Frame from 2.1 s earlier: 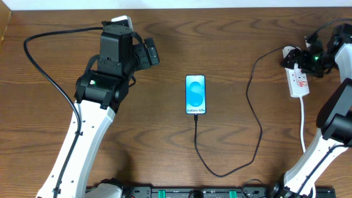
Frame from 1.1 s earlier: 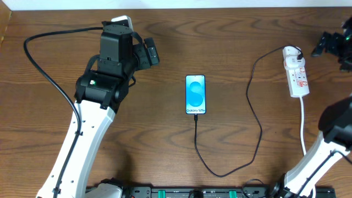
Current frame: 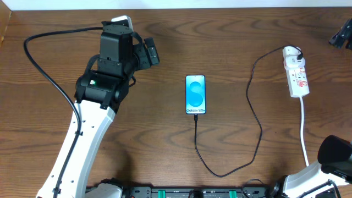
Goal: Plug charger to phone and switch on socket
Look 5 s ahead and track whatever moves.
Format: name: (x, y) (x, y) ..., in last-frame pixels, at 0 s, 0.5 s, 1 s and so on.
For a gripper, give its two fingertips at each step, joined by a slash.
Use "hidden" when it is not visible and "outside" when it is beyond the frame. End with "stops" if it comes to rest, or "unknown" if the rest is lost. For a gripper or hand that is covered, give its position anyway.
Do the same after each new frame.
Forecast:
robot's left gripper: (123, 49)/(153, 43) (123, 55)/(153, 49) (115, 87)/(145, 83) (105, 103)/(133, 97) (86, 106)/(112, 99) (93, 115)/(119, 107) (99, 113)/(127, 110) stops
robot's right gripper: (334, 39)/outside (334, 39)/outside (334, 39)/outside (334, 39)/outside (334, 39)/outside (334, 39)/outside (334, 39)/outside (334, 39)/outside (334, 39)/outside (334, 39)/outside (338, 29)/outside

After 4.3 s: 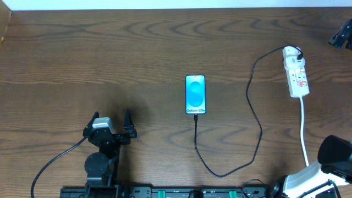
robot's right gripper: (334, 39)/outside (335, 36)/outside (332, 15)/outside (307, 15)/(343, 21) (289, 60)/(322, 64) (273, 90)/(302, 92) (268, 106)/(297, 107) (266, 111)/(296, 113) (271, 108)/(302, 111) (269, 109)/(301, 110) (268, 109)/(300, 110)

